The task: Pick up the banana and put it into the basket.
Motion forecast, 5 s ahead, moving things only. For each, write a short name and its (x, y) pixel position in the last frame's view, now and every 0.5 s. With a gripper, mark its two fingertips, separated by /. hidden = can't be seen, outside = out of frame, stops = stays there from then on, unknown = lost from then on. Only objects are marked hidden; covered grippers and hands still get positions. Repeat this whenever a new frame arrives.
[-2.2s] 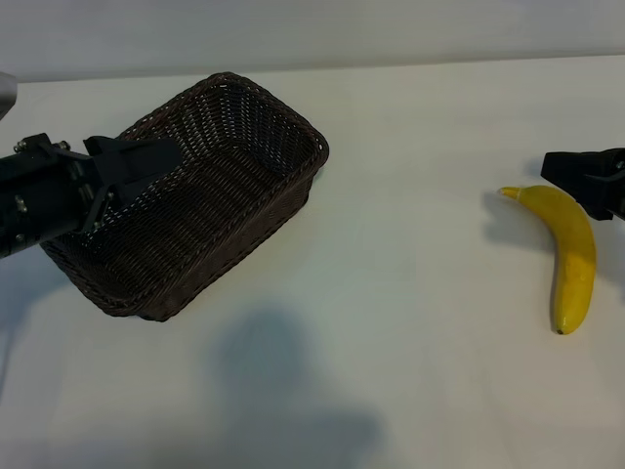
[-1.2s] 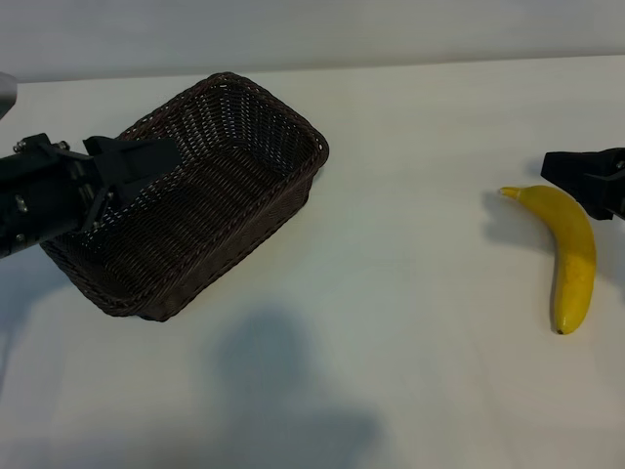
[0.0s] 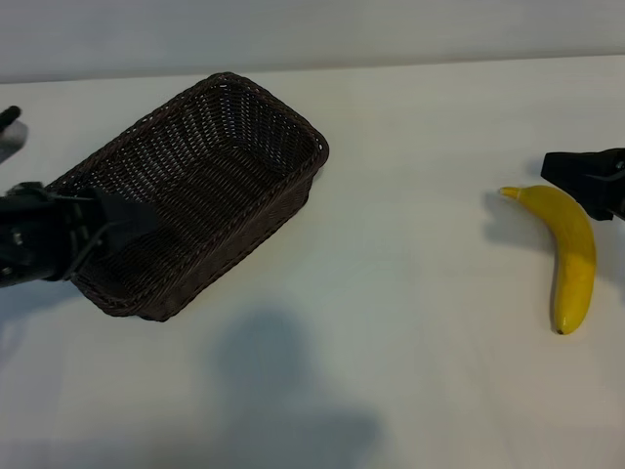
dark brown wicker basket: (181, 196) (181, 196) (181, 196) (181, 196) (181, 196) (181, 198) (185, 205) (188, 212) (194, 215) (217, 200) (240, 184)
robot's left gripper: (129, 227)/(158, 214) (38, 277)/(76, 259) (28, 282)/(66, 263) (37, 272)/(74, 253) (50, 269)/(84, 250) (59, 271)/(92, 251) (65, 273)/(97, 253) (76, 261)/(86, 254) (76, 259)/(86, 252) (83, 210)/(94, 205) (126, 159)/(136, 155)
robot's right gripper: (551, 167)/(583, 166) (549, 168)/(580, 168) (544, 170)/(574, 169) stops

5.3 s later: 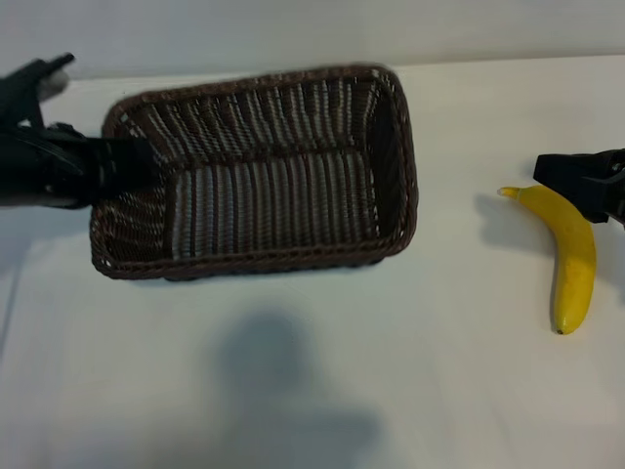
dark brown wicker basket: (255, 174) (281, 190) (294, 194) (297, 196) (298, 200) (297, 210) stops
robot's left gripper: (140, 176)/(150, 173) (182, 187)/(191, 183) (187, 194)/(197, 191) (191, 196)/(200, 192) (191, 196)/(203, 192) (191, 197)/(207, 189) (187, 196)/(215, 183) (172, 199)/(205, 186) (155, 184)/(191, 171) (95, 209)/(138, 203) (7, 229)/(60, 227)

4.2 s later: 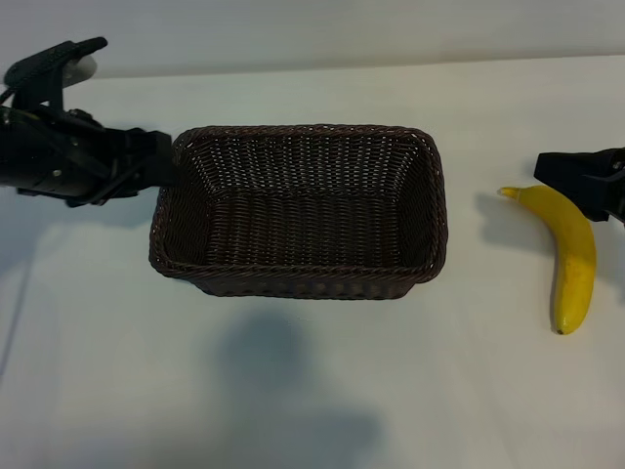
robot's left gripper: (141, 182)/(179, 172) (55, 216)/(103, 212) outside/(50, 242) outside/(25, 325) outside outside outside outside outside outside outside

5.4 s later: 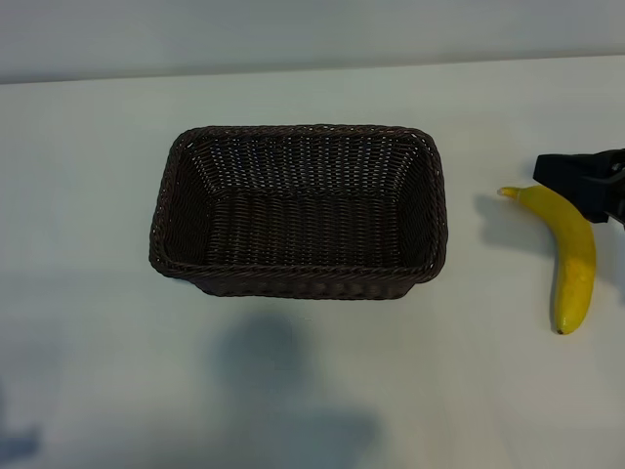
yellow banana: (564, 249) (564, 249) (564, 249) (564, 249) (564, 249) (564, 249) (564, 249) (564, 249) (569, 250) (575, 236) (582, 206)
robot's right gripper: (544, 169)/(574, 168) (548, 185)/(580, 181) (572, 187)/(608, 184) (570, 207)/(609, 205) (569, 209)/(608, 207) (566, 220)/(608, 215) (568, 226)/(612, 220) (562, 243)/(605, 238) (565, 251)/(597, 248) (565, 249)/(596, 246) (563, 227)/(595, 224)

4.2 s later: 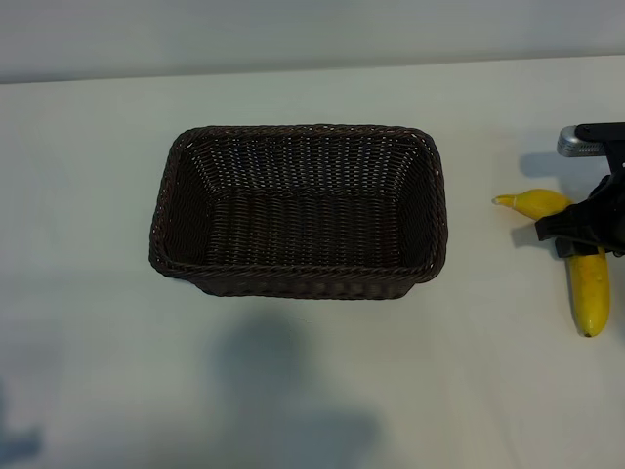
yellow banana: (571, 251) (578, 221) (585, 191) (583, 171) (505, 157) (414, 130) (330, 147) (297, 169) (301, 193) (304, 197) (305, 201)
robot's right gripper: (565, 251)/(597, 248) (563, 238)/(594, 234) (572, 194)/(605, 191) (575, 170)/(609, 167) (494, 157)/(526, 149) (402, 127)/(433, 113) (320, 150)/(349, 129) (292, 171)/(316, 145) (298, 198)/(318, 170) (299, 201)/(317, 171) (301, 208)/(318, 178)

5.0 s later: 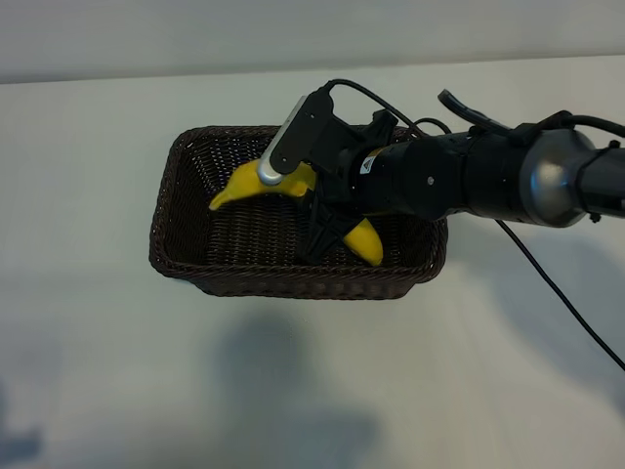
yellow banana: (305, 201) (299, 211) (293, 222) stops
robot's right gripper: (301, 208)/(318, 178) (303, 217)/(320, 187) (300, 215)/(322, 179) (293, 192)/(317, 154) (323, 191)/(351, 157) (391, 163)/(424, 137) (480, 145)/(517, 125) (596, 147)/outside outside outside outside

